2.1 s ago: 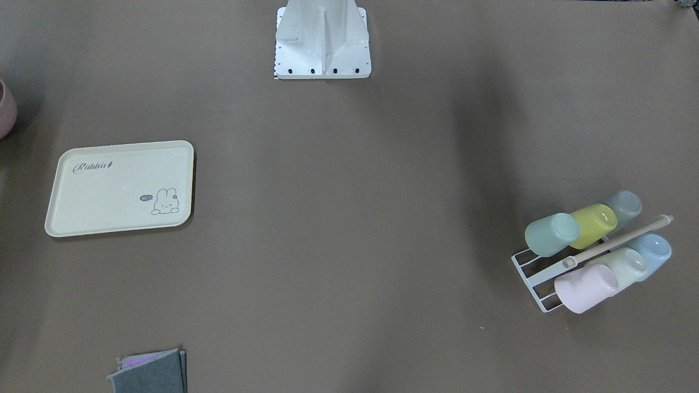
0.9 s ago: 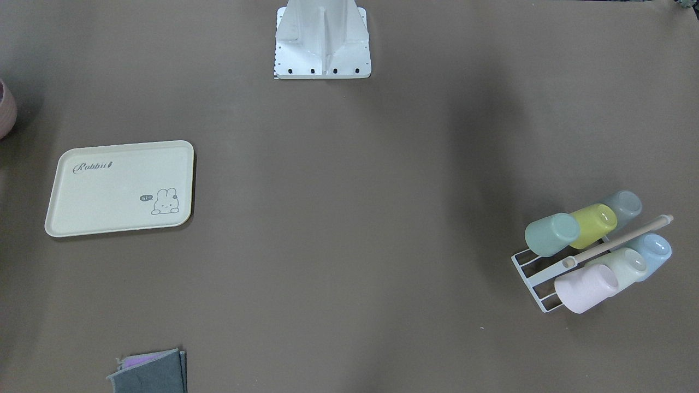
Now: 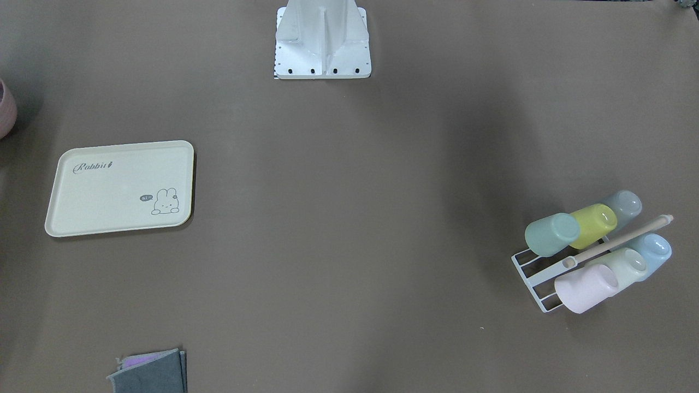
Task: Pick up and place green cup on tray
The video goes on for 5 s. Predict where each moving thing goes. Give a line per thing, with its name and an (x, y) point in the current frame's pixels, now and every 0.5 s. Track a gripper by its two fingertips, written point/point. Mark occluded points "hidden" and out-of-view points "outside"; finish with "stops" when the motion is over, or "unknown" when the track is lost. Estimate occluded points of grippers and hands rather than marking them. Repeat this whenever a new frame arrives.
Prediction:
robot's left gripper: outside outside outside/(649, 155) (661, 178)/(602, 160) (620, 181)/(574, 164) (623, 201)/(596, 181) (585, 221)/(587, 194) (554, 222)/(577, 194) (551, 226)/(577, 197) (548, 235)/(574, 208) (535, 251)/(565, 226)
robot's right gripper: outside outside outside outside outside (17, 194)/outside (27, 205)/outside (46, 208)/(9, 206) (71, 203)/(36, 199) (82, 196)/(48, 192) (77, 191)/(48, 186)

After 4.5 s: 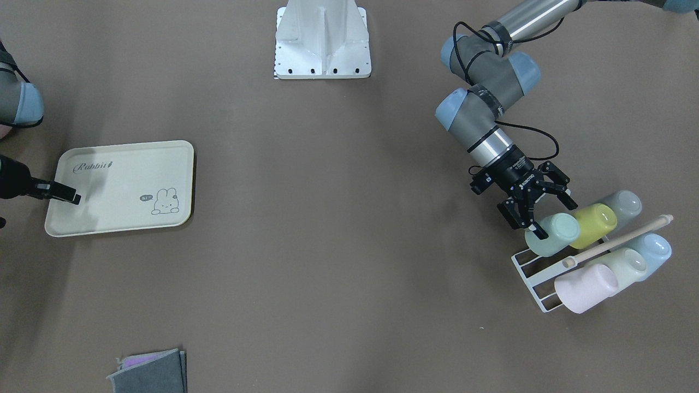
cream rabbit tray: (120, 188) (122, 194) (123, 199) (135, 202) (204, 192) (273, 181) (321, 183) (332, 183) stops
green cup: (552, 234) (552, 234) (552, 234) (553, 235) (554, 236) (555, 237) (555, 237) (557, 235) (560, 234) (564, 230) (571, 225)
robot's left gripper: (547, 237)/(574, 210) (535, 252)/(565, 227) (535, 254)/(565, 230) (536, 256)/(565, 233) (536, 256)/(565, 233) (541, 256)/(564, 238) (541, 256)/(564, 238) (543, 255)/(564, 239) (545, 254)/(566, 238) (551, 249)/(573, 233) (554, 245)/(577, 229)
robot's right gripper: (82, 196)/(48, 191) (77, 191)/(48, 186) (69, 185)/(62, 184) (72, 183)/(69, 182) (118, 181)/(116, 181) (209, 178)/(207, 178) (259, 179)/(257, 180) (274, 180)/(272, 181) (272, 179)/(270, 180) (272, 178)/(263, 181) (249, 190)/(219, 196)

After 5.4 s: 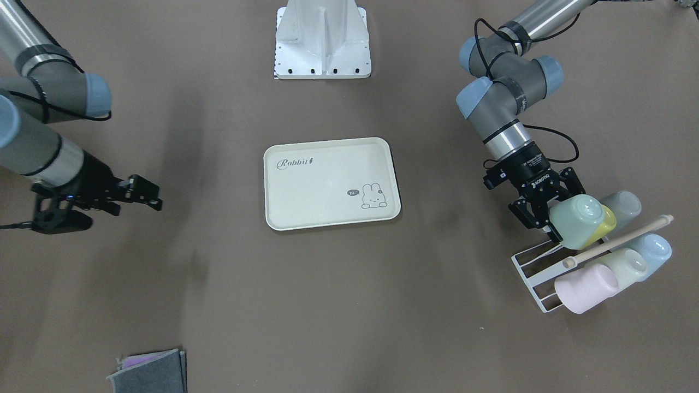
green cup: (576, 221) (575, 220) (574, 219) (534, 212) (493, 204) (453, 196) (413, 190) (380, 184) (354, 178) (341, 175) (332, 173)
robot's left gripper: (560, 241)/(584, 225) (567, 242)/(591, 226) (554, 241)/(579, 228) (526, 233)/(548, 228) (487, 221)/(503, 222) (431, 200)/(442, 207) (391, 193)/(394, 197) (370, 195)/(361, 187) (351, 194)/(336, 178) (326, 193)/(308, 173) (323, 188)/(306, 167)
robot's right gripper: (164, 201)/(126, 207) outside outside outside outside outside outside outside outside stops

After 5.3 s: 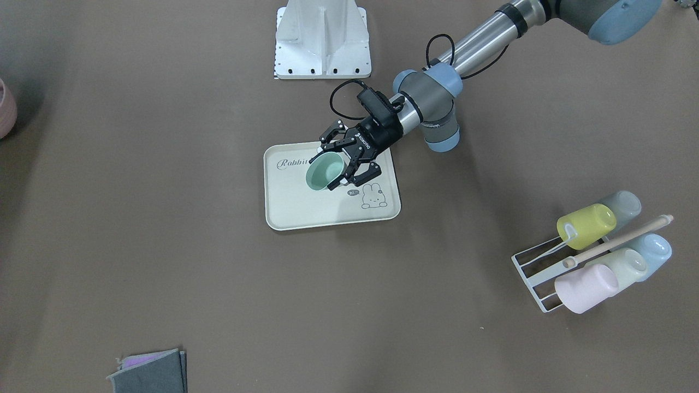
green cup: (328, 171) (326, 171) (325, 171) (325, 175) (326, 174) (339, 172) stops
robot's left gripper: (327, 186)/(311, 165) (327, 185)/(312, 164) (324, 185)/(311, 165) (323, 188)/(311, 168) (326, 189)/(312, 167) (341, 189)/(324, 162) (345, 187)/(327, 159) (339, 177)/(321, 149) (343, 178)/(323, 150) (386, 216)/(359, 192) (473, 258)/(442, 236)

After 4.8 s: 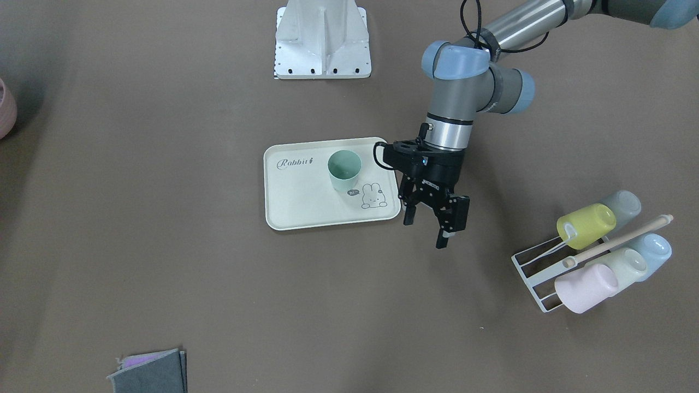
robot's left gripper: (439, 246)/(410, 225) (544, 263)/(503, 242) (647, 258)/(586, 239) outside/(678, 207) outside outside outside outside stops

